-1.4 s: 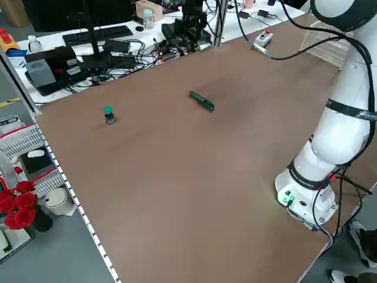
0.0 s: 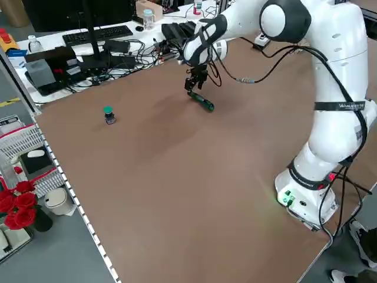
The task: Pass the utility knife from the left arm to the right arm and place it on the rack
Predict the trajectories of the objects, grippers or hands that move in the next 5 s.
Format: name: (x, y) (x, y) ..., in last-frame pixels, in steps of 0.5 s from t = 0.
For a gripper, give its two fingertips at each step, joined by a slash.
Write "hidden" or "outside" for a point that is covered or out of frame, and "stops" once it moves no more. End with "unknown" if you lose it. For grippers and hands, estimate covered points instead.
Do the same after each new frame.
green utility knife: (201, 101) (201, 101) (201, 101) (201, 101) (202, 101) (204, 97) (217, 76) (234, 50) (257, 30) (275, 19) (284, 15)
left black gripper: (188, 93)/(200, 88) (189, 96)/(199, 91) (190, 99)/(198, 94) (192, 101)/(200, 96) (194, 100)/(197, 97) (194, 95)/(198, 92) (208, 76)/(210, 73) (226, 54)/(226, 50) (250, 35)/(250, 32) (267, 24)/(266, 21) (275, 20)/(274, 17)

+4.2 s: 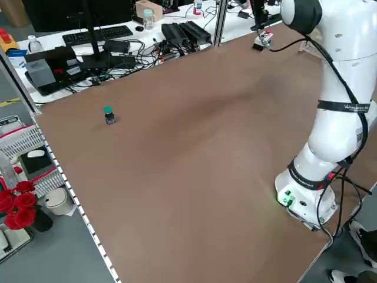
green utility knife: (267, 22) (281, 17) (284, 15) (285, 15) (286, 14) (286, 14) (286, 14) (284, 13) (282, 11) (275, 9) (246, 6)
left black gripper: (260, 28)/(259, 24) (272, 22)/(271, 18) (276, 20)/(274, 17) (277, 20)/(276, 16) (279, 19)/(277, 15) (279, 19)/(277, 15) (279, 19)/(277, 15) (276, 18)/(275, 14) (272, 16)/(271, 13) (264, 15)/(263, 12) (235, 14)/(236, 11)

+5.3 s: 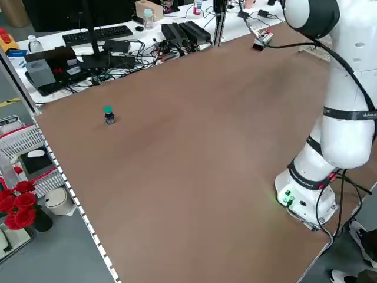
green utility knife: (229, 5) hidden hidden (332, 24) (332, 26) (332, 28) (332, 30) (332, 32) stops
right black gripper: outside outside outside (336, 24)/(338, 21) (337, 26)/(339, 23) (337, 29)/(340, 26) (337, 31)/(340, 28) (337, 33)/(341, 30) (337, 30)/(342, 27) (336, 26)/(343, 24) (336, 23)/(344, 21)

